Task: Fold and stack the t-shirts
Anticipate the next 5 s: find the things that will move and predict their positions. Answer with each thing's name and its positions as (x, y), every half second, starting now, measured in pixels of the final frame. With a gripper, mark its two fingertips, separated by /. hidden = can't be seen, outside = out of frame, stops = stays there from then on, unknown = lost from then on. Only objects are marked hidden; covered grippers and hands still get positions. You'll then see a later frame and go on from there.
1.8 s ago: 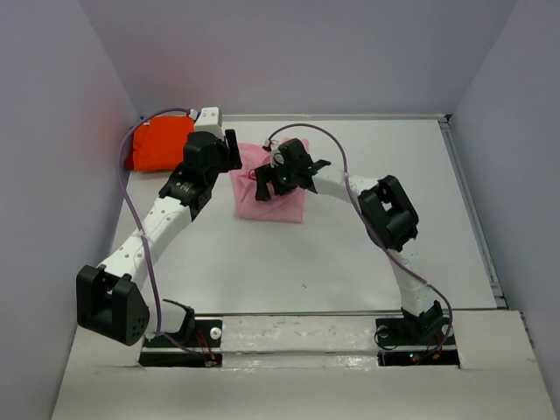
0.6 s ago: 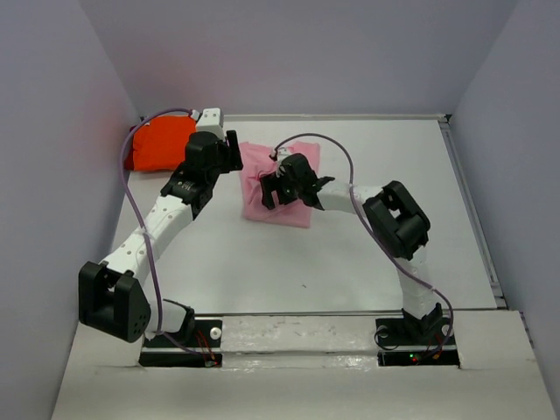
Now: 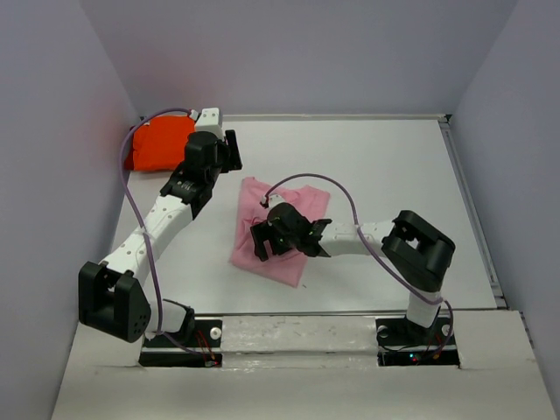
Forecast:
pink t-shirt: (280, 229) (282, 225) (286, 218) (286, 215) (286, 212) (286, 209) (285, 207) (285, 205) (290, 198) stops
robot's left gripper: (216, 152)/(238, 151) (216, 152)/(238, 151) (217, 152)/(238, 151) (218, 152)/(239, 151) (218, 152)/(239, 151) (220, 152)/(241, 152) (233, 158)/(254, 158) (233, 160)/(254, 160) (233, 162)/(254, 162) (248, 206)/(266, 204) (254, 227)/(269, 224)
robot's right gripper: (256, 251)/(278, 240) (256, 239)/(278, 227) (266, 222)/(289, 212) (262, 204)/(286, 194) (274, 199)/(297, 190) (277, 181)/(300, 171) (291, 203)/(314, 194) (286, 212)/(309, 205) (297, 199)/(321, 193) (316, 204)/(341, 200) (317, 239)/(341, 237)

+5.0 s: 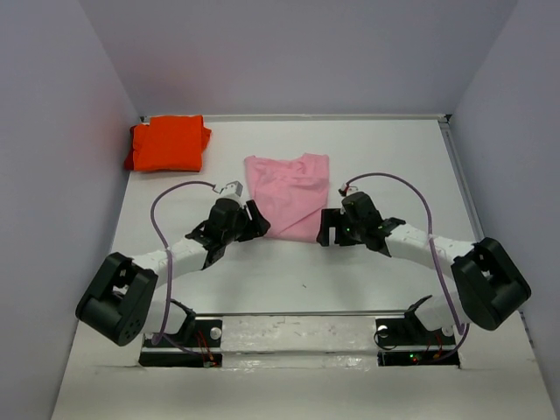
pink t-shirt: (289, 197) (289, 197) (289, 197) (290, 199) (291, 205) (293, 208) (294, 201) (289, 207) (284, 213) stops
robot's left gripper: (254, 227)/(269, 223) (253, 230)/(269, 227) (256, 226)/(271, 224) (263, 226)/(264, 226) (268, 235)/(268, 235) (266, 225)/(266, 225) (270, 210)/(270, 210) (254, 200)/(268, 199) (247, 194)/(260, 192) (256, 201)/(267, 199) (258, 188)/(269, 187)
robot's right gripper: (317, 239)/(341, 237) (310, 232)/(332, 231) (305, 235)/(325, 234) (313, 241)/(316, 241) (320, 248)/(320, 248) (329, 238)/(329, 238) (325, 217)/(325, 217) (317, 222)/(333, 220) (313, 208)/(330, 206) (312, 196)/(328, 195) (311, 193)/(326, 192)

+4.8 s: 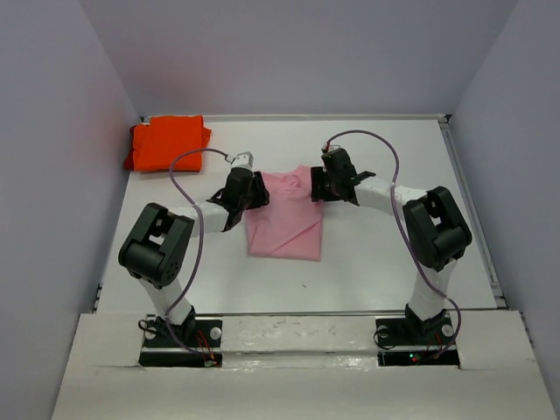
pink t-shirt: (284, 213) (284, 213) (284, 213) (292, 202) (301, 189) (301, 192) (299, 196) (300, 196) (300, 197) (302, 201) (305, 205)
robot's left gripper: (258, 195)/(269, 193) (253, 185)/(263, 183) (258, 190)/(264, 189) (269, 177)/(269, 177) (272, 167)/(272, 167) (268, 154)/(268, 154) (269, 158)/(269, 158) (270, 159)/(270, 159) (270, 159)/(270, 159) (269, 172)/(269, 172) (260, 177)/(260, 177)
robot's right gripper: (313, 195)/(328, 195) (308, 192)/(324, 192) (314, 193)/(319, 193) (321, 185)/(321, 185) (330, 168)/(330, 168) (333, 166)/(333, 166) (329, 177)/(336, 178) (327, 179)/(337, 180) (326, 185)/(337, 186) (335, 199)/(335, 199) (340, 209)/(340, 209)

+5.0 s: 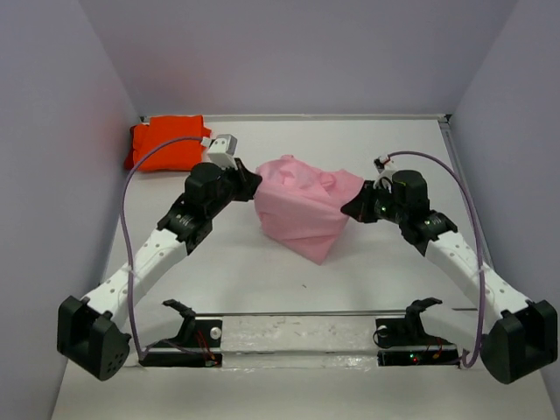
pink t-shirt: (305, 205) (309, 217) (311, 229) (309, 240) (307, 249) (305, 243) (304, 225) (305, 189) (305, 184) (305, 184) (306, 189)
robot's left gripper: (260, 177)/(260, 177) (253, 218)/(253, 218) (262, 256)/(262, 256) (275, 252)/(285, 253) (276, 184)/(286, 184) (293, 190)/(301, 190) (280, 156)/(290, 157) (279, 161)/(289, 163) (274, 159)/(284, 161) (260, 153)/(269, 154) (254, 150)/(263, 150)
robot's right gripper: (340, 210)/(340, 210) (343, 254)/(343, 254) (344, 268)/(344, 268) (321, 268)/(335, 265) (306, 224)/(324, 221) (311, 209)/(327, 210) (299, 174)/(313, 176) (306, 147)/(319, 150) (309, 169)/(323, 170) (288, 190)/(301, 189) (293, 206)/(306, 205)

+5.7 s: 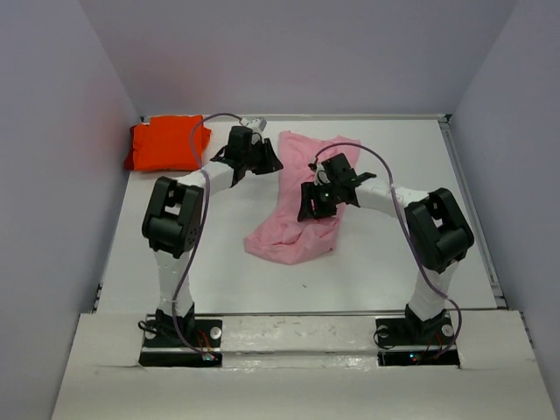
pink t-shirt: (306, 199) (305, 200) (305, 200) (302, 202) (301, 206) (300, 206) (298, 206) (299, 205) (299, 206) (299, 217) (299, 222)
robot's left gripper: (279, 165)/(283, 165) (297, 136)/(301, 135) (291, 156)/(296, 156) (286, 156)/(292, 156) (283, 156)/(289, 156) (279, 155)/(285, 154) (277, 154)/(284, 154) (278, 154)/(284, 153) (277, 154)/(283, 153) (273, 150)/(279, 149) (274, 149)/(279, 147)
robot's right gripper: (297, 220)/(309, 219) (298, 228)/(310, 226) (297, 230)/(309, 228) (297, 236)/(307, 234) (290, 279)/(299, 276) (299, 296)/(308, 291) (287, 275)/(300, 269) (285, 249)/(298, 244) (282, 249)/(293, 246) (287, 279)/(297, 275) (295, 295)/(305, 291)

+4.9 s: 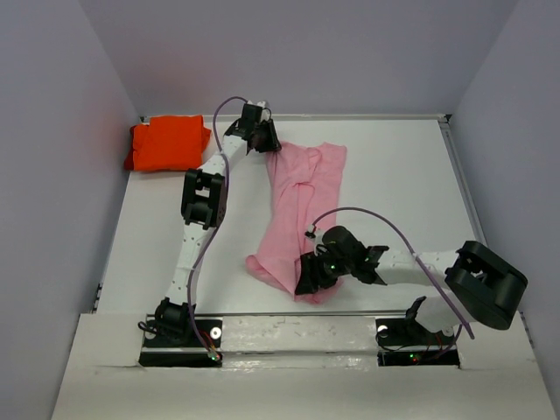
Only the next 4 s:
pink t-shirt: (300, 221) (291, 223) (284, 224) (280, 222) (277, 221) (277, 221) (278, 218) (287, 203) (319, 192)
robot's left gripper: (274, 149)/(280, 147) (271, 147)/(276, 146) (270, 146)/(274, 145) (267, 143)/(271, 142) (259, 120)/(266, 120) (260, 152)/(268, 152) stops
robot's right gripper: (295, 295)/(305, 290) (287, 302)/(297, 297) (249, 297)/(258, 292) (255, 291)/(266, 283) (288, 287)/(301, 280) (292, 293)/(307, 287) (293, 290)/(293, 290) (287, 233)/(287, 233) (357, 103)/(357, 103)

